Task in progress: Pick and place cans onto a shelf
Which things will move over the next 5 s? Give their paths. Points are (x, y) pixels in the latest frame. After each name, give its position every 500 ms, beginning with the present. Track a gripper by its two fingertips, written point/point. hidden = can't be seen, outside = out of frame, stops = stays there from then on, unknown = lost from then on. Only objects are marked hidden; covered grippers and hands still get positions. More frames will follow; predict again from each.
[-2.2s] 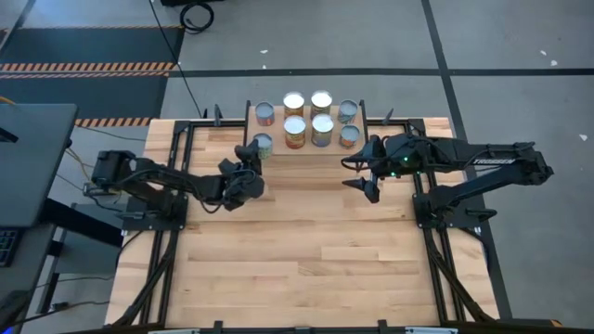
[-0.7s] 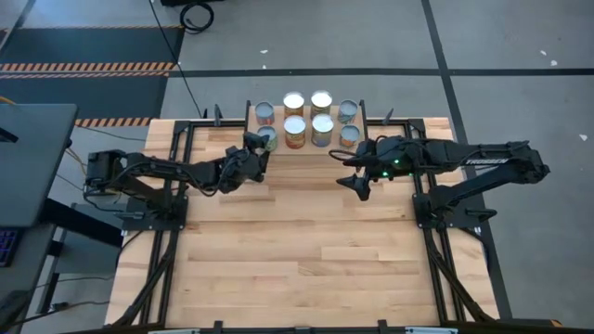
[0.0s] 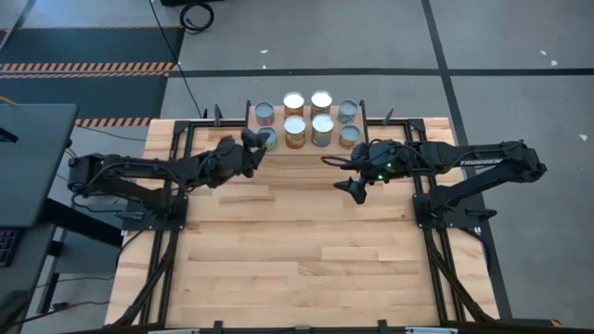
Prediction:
robot's left gripper: (267, 146)/(269, 133) (270, 132)/(274, 133) (272, 138)/(272, 138) (267, 132)/(267, 132) (266, 130)/(266, 130) (261, 132)/(261, 133) (263, 130)/(263, 130) (269, 118)/(269, 118) (269, 109)/(270, 110) (242, 136)/(243, 137) (227, 177)/(227, 178)
robot's right gripper: (333, 185)/(340, 168) (338, 187)/(342, 168) (342, 170)/(346, 152) (341, 169)/(347, 152) (341, 169)/(347, 153) (341, 168)/(347, 152) (340, 163)/(344, 146) (346, 145)/(345, 132) (344, 138)/(344, 129) (383, 173)/(379, 162) (391, 190)/(385, 180)

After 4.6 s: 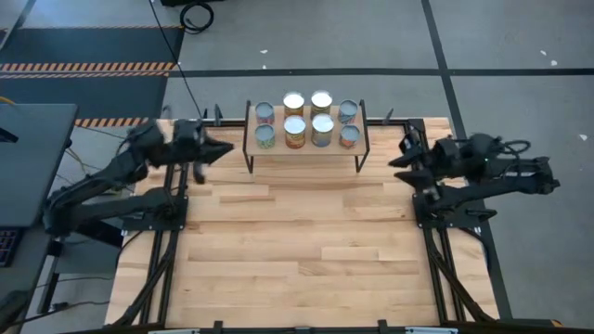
robot's left gripper: (235, 144)/(235, 145) (228, 179)/(228, 180) (220, 188)/(219, 190) (213, 174)/(213, 176) (214, 170)/(214, 172) (229, 190)/(229, 191) (234, 196)/(234, 198) (234, 196)/(234, 198) stops
robot's right gripper: (390, 174)/(385, 164) (402, 190)/(396, 181) (391, 193)/(386, 184) (383, 194)/(380, 185) (383, 194)/(380, 185) (384, 192)/(381, 183) (373, 199)/(371, 191) stops

